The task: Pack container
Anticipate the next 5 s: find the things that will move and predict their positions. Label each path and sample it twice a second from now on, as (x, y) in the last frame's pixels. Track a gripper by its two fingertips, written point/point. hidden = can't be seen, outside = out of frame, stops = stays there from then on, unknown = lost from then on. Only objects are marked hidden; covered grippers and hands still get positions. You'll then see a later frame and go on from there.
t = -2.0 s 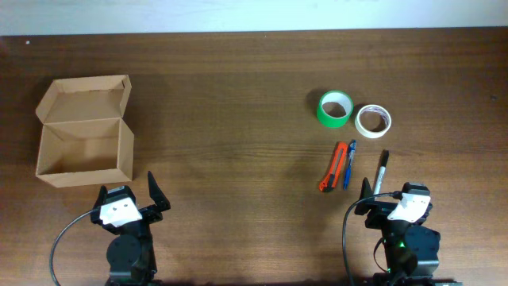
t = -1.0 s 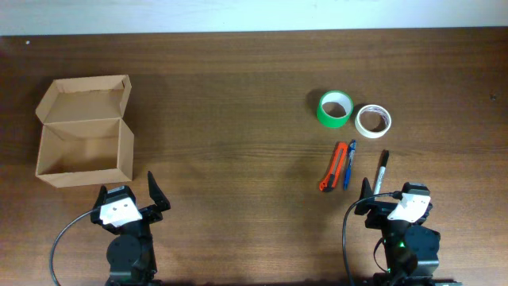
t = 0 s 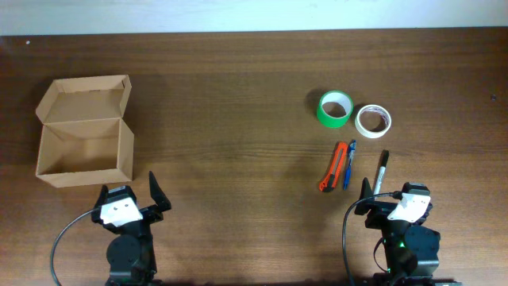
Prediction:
open cardboard box: (85, 131) (85, 131) (85, 131) (85, 131) (85, 133) (85, 137) (86, 141) (125, 125) (192, 94) (250, 79) (267, 110)
robot's left gripper: (108, 186)/(150, 173) (131, 172)/(175, 173) (89, 95)/(145, 98) (97, 101)/(145, 101) (90, 114)/(129, 109) (112, 136)/(139, 131) (130, 145)/(130, 145) (133, 120)/(133, 120) (212, 69)/(213, 69) (288, 106)/(288, 106) (302, 138)/(302, 138)
robot's right gripper: (366, 180)/(407, 184) (361, 177)/(401, 179) (388, 145)/(440, 143) (364, 114)/(407, 108) (349, 124)/(387, 124) (355, 131)/(394, 132) (355, 130)/(395, 134) (355, 126)/(395, 130) (384, 121)/(426, 130) (468, 129)/(506, 158) (471, 130)/outside

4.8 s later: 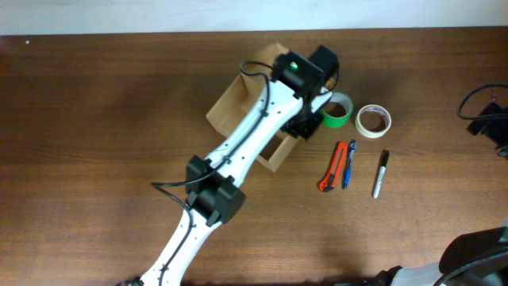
open cardboard box: (265, 107) (270, 114) (271, 119) stops
green tape roll: (335, 109) (335, 109) (335, 109) (335, 109) (335, 109) (335, 109) (335, 109) (335, 109) (337, 107) (346, 99) (359, 81)
robot's left gripper: (299, 134)/(299, 134) (309, 133)/(309, 133) (307, 138)/(307, 138) (281, 131)/(316, 139) (263, 86)/(302, 96) (121, 40)/(178, 42) (20, 142)/(70, 121) (56, 195)/(99, 175) stops
robot's right gripper: (472, 131)/outside (470, 129)/(506, 159) (468, 128)/(506, 158) (464, 126)/(500, 153) (442, 119)/(479, 141) (372, 118)/(414, 125) (365, 102)/(401, 108) (340, 116)/(364, 123) (339, 103)/(358, 111) (346, 117)/(347, 117) (382, 81)/(382, 81)

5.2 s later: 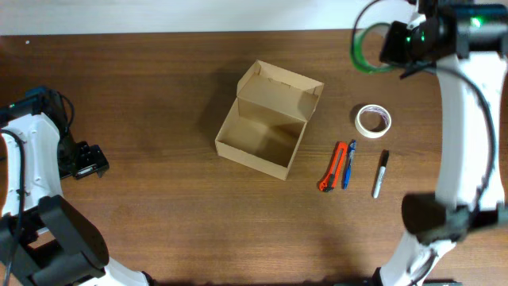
green tape roll: (375, 48) (282, 87) (249, 115) (249, 122) (246, 126) (246, 129) stops
robot's right gripper: (390, 54)/(390, 54) (273, 85)/(274, 85) (266, 107)/(266, 107) (265, 120)/(266, 120) (255, 115)/(255, 114) (257, 120)/(257, 120) (260, 127)/(267, 125) (308, 64)/(320, 60) (446, 113)/(467, 125) (388, 126)/(402, 139) (382, 117)/(393, 131)

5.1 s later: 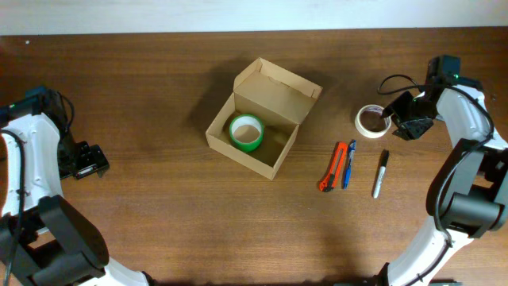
white tape roll: (373, 121) (373, 121) (374, 106) (344, 83) (273, 89) (244, 123) (243, 123) (245, 120) stops
robot's right gripper: (381, 118)/(392, 131) (374, 128)/(383, 139) (382, 137)/(383, 138) (381, 40)/(381, 40) (267, 89)/(267, 88) (259, 111)/(260, 111) (256, 114)/(256, 114) (259, 113)/(259, 113) (257, 113)/(268, 107) (409, 44)/(435, 44) (349, 147)/(371, 155)

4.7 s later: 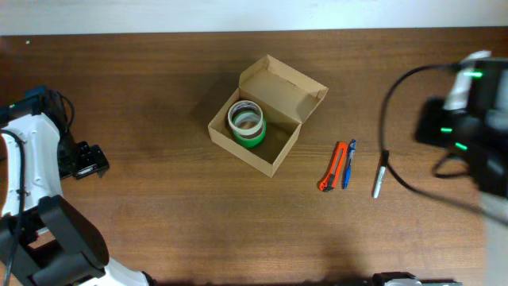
orange utility knife: (334, 167) (334, 167) (334, 167) (331, 165) (311, 127) (287, 81) (275, 104) (263, 127) (256, 131) (235, 109) (240, 130)
robot's right gripper: (415, 112)/(441, 117) (333, 157)/(352, 166) (326, 160)/(344, 169) (332, 163)/(333, 164) (346, 102)/(348, 103) (286, 79)/(288, 77) (261, 133)/(262, 132) (258, 133)/(259, 131) (254, 126)/(255, 124) (235, 108)/(236, 106) (240, 127)/(241, 126)

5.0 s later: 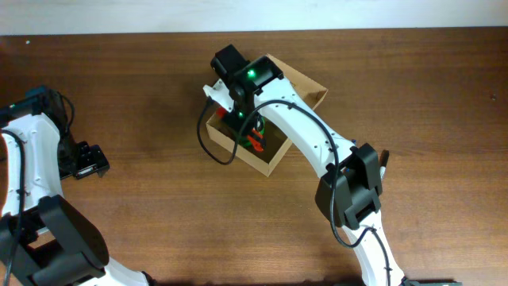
orange utility knife: (240, 130) (240, 141) (240, 144) stops
blue pen: (349, 164) (349, 164) hidden hidden (349, 164) (349, 164) (349, 164) (349, 164) (351, 164) (352, 109) (316, 88)
robot's right gripper: (240, 127)/(241, 126) (239, 141)/(240, 139) (238, 146)/(242, 141) (241, 139)/(249, 128) (316, 78)/(334, 66) (379, 122)/(401, 126) (346, 144)/(366, 151) (343, 157)/(361, 165) (353, 166)/(354, 166) (350, 127)/(351, 127) (294, 100)/(295, 99)

